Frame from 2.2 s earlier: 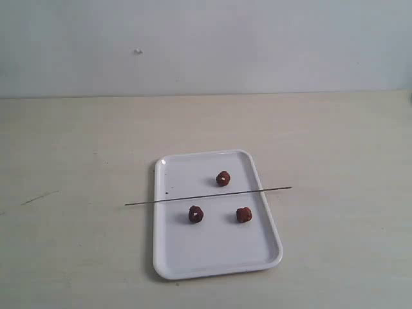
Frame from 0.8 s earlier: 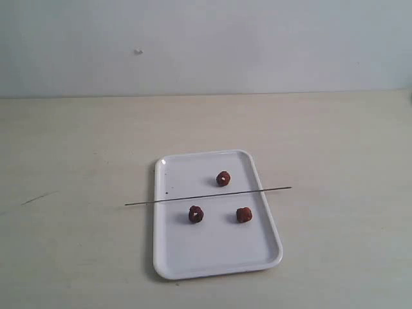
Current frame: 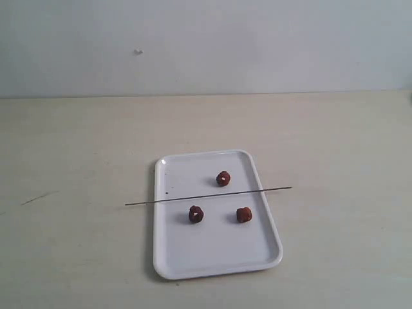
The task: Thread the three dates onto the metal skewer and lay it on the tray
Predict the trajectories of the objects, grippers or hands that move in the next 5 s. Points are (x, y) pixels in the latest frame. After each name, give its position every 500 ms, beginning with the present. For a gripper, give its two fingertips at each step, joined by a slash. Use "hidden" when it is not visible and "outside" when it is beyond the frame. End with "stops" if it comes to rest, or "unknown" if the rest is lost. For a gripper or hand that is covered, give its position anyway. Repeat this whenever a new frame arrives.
thin metal skewer: (209, 196) (209, 196) (209, 196) (209, 196) (209, 196) (209, 196) (209, 196) (211, 189) (200, 159) (166, 125) (135, 109)
robot's left gripper: outside outside outside (106, 129)/(107, 129) (181, 157)/(182, 175) (178, 187)/(180, 205) (175, 199)/(178, 216) (177, 203)/(178, 206) (169, 161)/(169, 162) (131, 138)/(132, 139) (100, 134)/(101, 135)

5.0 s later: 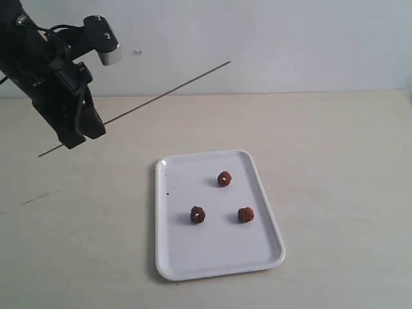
thin metal skewer: (135, 109) (132, 105) (129, 100) (126, 96) (127, 95) (128, 95) (128, 95) (128, 95) (129, 95) (129, 94) (134, 91)
reddish-brown date: (246, 215) (246, 215) (246, 215) (246, 215) (246, 215) (246, 215) (246, 215) (246, 215) (246, 215) (246, 215) (244, 205)
robot's left gripper: (100, 134)/(101, 135) (91, 129)/(91, 130) (97, 126)/(98, 127) (98, 124)/(98, 125) (98, 124)/(99, 125) (99, 124)/(100, 125) stops
robot's right gripper: outside outside outside (305, 140)/(305, 140) (236, 211)/(255, 205) (226, 198)/(257, 192) (232, 215)/(261, 209) (229, 212)/(257, 207) (231, 216)/(259, 211) (230, 220)/(256, 216) (236, 218)/(248, 216)

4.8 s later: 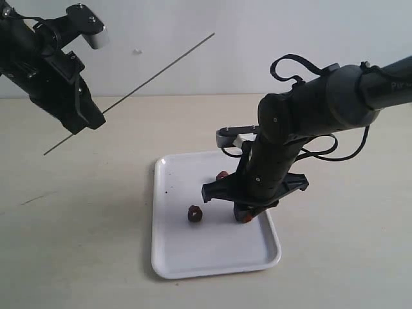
thin metal skewer: (129, 94) (142, 85) (164, 93) (199, 108) (220, 117) (239, 125) (252, 131) (252, 130) (252, 129) (251, 126) (250, 119)
reddish-brown date: (245, 216) (242, 184) (289, 117) (311, 71) (312, 61) (311, 55) (311, 48) (313, 43) (309, 46) (298, 44) (297, 45)
robot's left gripper: (101, 124)/(101, 125) (114, 121)/(114, 122) (146, 130)/(147, 130) (184, 141)/(185, 142) (216, 165)/(217, 165) (234, 169)/(235, 169) (235, 168)/(236, 168) (235, 167)/(236, 168) (235, 167)/(236, 168) (235, 167)/(236, 168) (235, 155)/(236, 156)
robot's right gripper: (236, 219)/(249, 218) (231, 188)/(243, 187) (281, 118)/(292, 120) (306, 67)/(317, 72) (307, 41)/(317, 46) (305, 46)/(315, 52) (304, 46)/(313, 52) (307, 37)/(316, 44) (304, 42)/(313, 49) (291, 40)/(301, 46) (290, 40)/(300, 46)

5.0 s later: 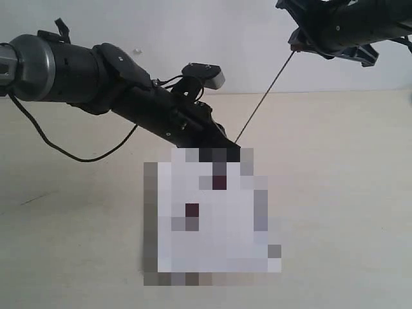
thin metal skewer: (250, 120) (252, 104) (263, 86) (260, 77) (254, 80) (218, 88) (179, 94) (148, 94) (138, 93) stops
reddish-brown date: (297, 45) (297, 42) (283, 46) (275, 42) (273, 50) (238, 65) (204, 72) (172, 71) (162, 70) stops
robot's left gripper: (235, 156)/(236, 156) (233, 138)/(234, 138) (252, 116)/(253, 116) (250, 109)/(252, 110) (248, 112)/(249, 112) (198, 119)/(199, 120) (158, 124)/(158, 125) (131, 122)/(132, 122) (123, 121)/(124, 121) stops
robot's right gripper: (290, 40)/(300, 47) (290, 38)/(300, 45) (278, 42)/(287, 48) (266, 36)/(297, 55) (272, 16)/(307, 34) (284, 10)/(324, 22) (274, 74)/(311, 69) (227, 165)/(254, 146) (209, 175)/(237, 159) (198, 198)/(222, 179) (196, 172)/(222, 156)

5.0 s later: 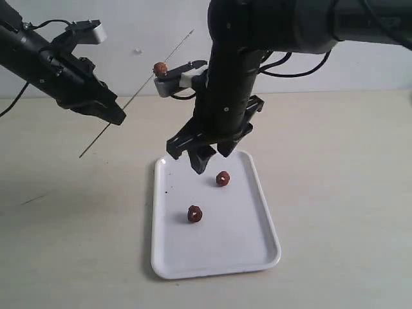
thin metal skewer: (136, 93) (106, 87) (106, 87) (106, 87) (106, 87) (106, 87) (106, 87) (106, 87) (106, 87) (108, 88) (124, 90)
reddish-brown date: (160, 70) (127, 62) (127, 62) (127, 62) (127, 62) (127, 62) (127, 62) (127, 62) (127, 63) (128, 63) (146, 64)
robot's left gripper: (123, 121)/(123, 121) (97, 113)/(98, 113) (97, 113)/(97, 113) (97, 113)/(97, 113) (97, 113)/(97, 113) (97, 113)/(97, 113) (97, 113)/(97, 113) (97, 113)/(97, 113) (97, 113)/(97, 113) (97, 113)/(98, 114) (111, 116)/(112, 116)
robot's right gripper: (196, 172)/(222, 156) (188, 193)/(216, 181) (185, 193)/(212, 183) (182, 176)/(209, 165) (176, 205)/(202, 193) (180, 223)/(206, 211) (182, 226)/(209, 215) (187, 224)/(205, 217) (192, 223)/(203, 217) (202, 179)/(210, 176) (236, 97)/(245, 95)

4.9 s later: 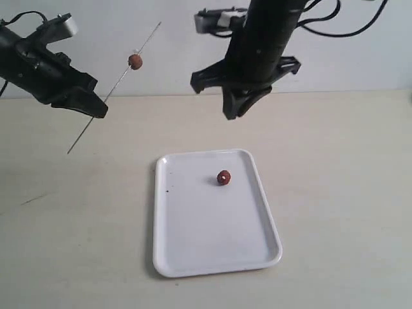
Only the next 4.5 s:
thin metal skewer: (114, 88) (159, 97) (168, 94) (176, 89) (182, 80) (190, 76) (199, 73) (210, 74) stops
reddish-brown date: (135, 62) (184, 71) (192, 68) (198, 61) (202, 50) (209, 42) (217, 36) (228, 37) stops
robot's left gripper: (105, 114)/(106, 114) (150, 131)/(151, 131) (153, 134)/(154, 134) (165, 120)/(166, 120) (171, 113)/(172, 113) (178, 106)/(179, 106) (196, 105)/(197, 105) (208, 107)/(209, 107) (206, 104)/(207, 104) (205, 104)/(206, 104)
robot's right gripper: (227, 115)/(236, 113) (247, 53)/(255, 53) (238, 22)/(247, 22) outside outside outside outside outside stops

